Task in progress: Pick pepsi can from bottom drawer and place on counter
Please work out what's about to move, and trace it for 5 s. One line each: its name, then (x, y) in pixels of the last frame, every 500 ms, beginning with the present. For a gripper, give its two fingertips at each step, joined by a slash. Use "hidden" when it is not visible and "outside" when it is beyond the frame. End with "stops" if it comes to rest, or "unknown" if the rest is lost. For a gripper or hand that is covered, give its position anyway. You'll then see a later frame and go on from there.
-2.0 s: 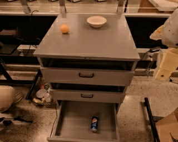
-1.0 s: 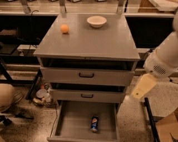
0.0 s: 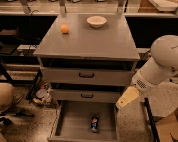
robot gripper with cream fingers: (117, 107)/(133, 79) (106, 109)/(124, 93) (92, 111)/(114, 101) (90, 112)/(114, 110) (89, 113)/(113, 115) (88, 112)/(110, 119) (87, 113)/(106, 122) (84, 116)/(102, 126) (82, 118)/(100, 128) (84, 117)/(101, 127) (84, 118)/(100, 127)

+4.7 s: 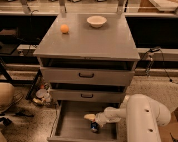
blue pepsi can: (94, 124) (94, 124) (91, 122) (88, 122) (87, 121) (94, 119) (98, 119) (100, 119) (103, 119) (105, 120) (108, 120)
robot gripper with cream fingers: (84, 117)/(101, 127) (84, 118)/(99, 127) (84, 120)/(94, 126) (85, 121)/(91, 126) (85, 120)/(90, 125) (92, 119)/(97, 123) (96, 118)/(101, 122) (98, 120)/(103, 122) (101, 122)/(106, 121) (103, 124)/(109, 120) (105, 126)/(113, 120)

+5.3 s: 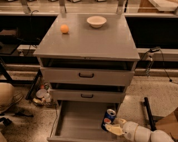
blue pepsi can: (108, 120) (109, 109) (110, 99) (112, 90) (114, 80) (113, 60) (112, 40) (103, 33) (94, 30) (90, 32) (88, 34)
robot gripper with cream fingers: (105, 126)/(113, 120) (105, 116)/(113, 108) (106, 106)/(115, 97) (108, 97)/(117, 87) (109, 88)/(119, 77) (109, 69)/(118, 56) (109, 49)/(117, 35) (101, 41)/(108, 29) (93, 37)/(100, 26) (89, 39)/(94, 29) (86, 40)/(92, 31)

